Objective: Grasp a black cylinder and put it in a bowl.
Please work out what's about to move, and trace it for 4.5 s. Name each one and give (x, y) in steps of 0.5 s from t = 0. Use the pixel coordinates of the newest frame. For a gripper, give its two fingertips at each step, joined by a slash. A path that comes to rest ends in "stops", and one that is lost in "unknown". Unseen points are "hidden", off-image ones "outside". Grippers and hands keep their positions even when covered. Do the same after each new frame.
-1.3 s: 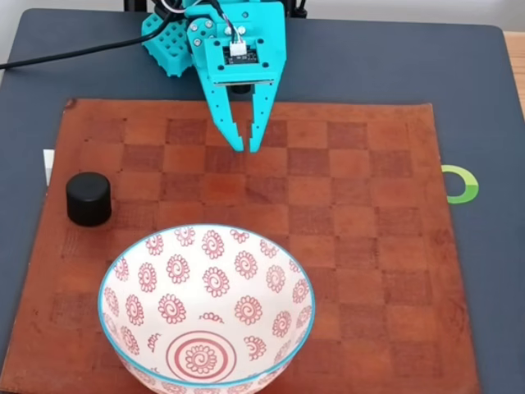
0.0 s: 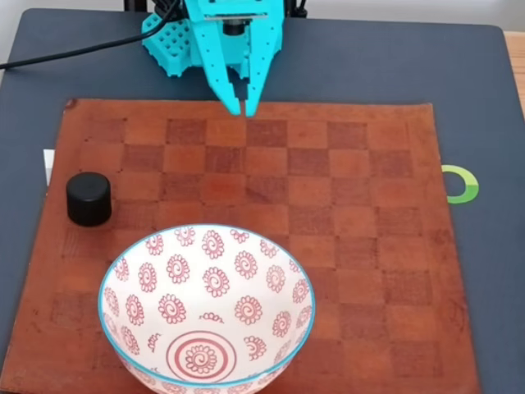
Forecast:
turquoise gripper: (235, 114)/(249, 116) (227, 100)/(241, 103) (160, 102)/(174, 105) (91, 143)/(136, 144) (49, 193)/(125, 191) (48, 203)/(118, 202) (43, 209)/(116, 206) (52, 207)/(112, 206) (60, 206)/(108, 207) (66, 207)/(108, 207)

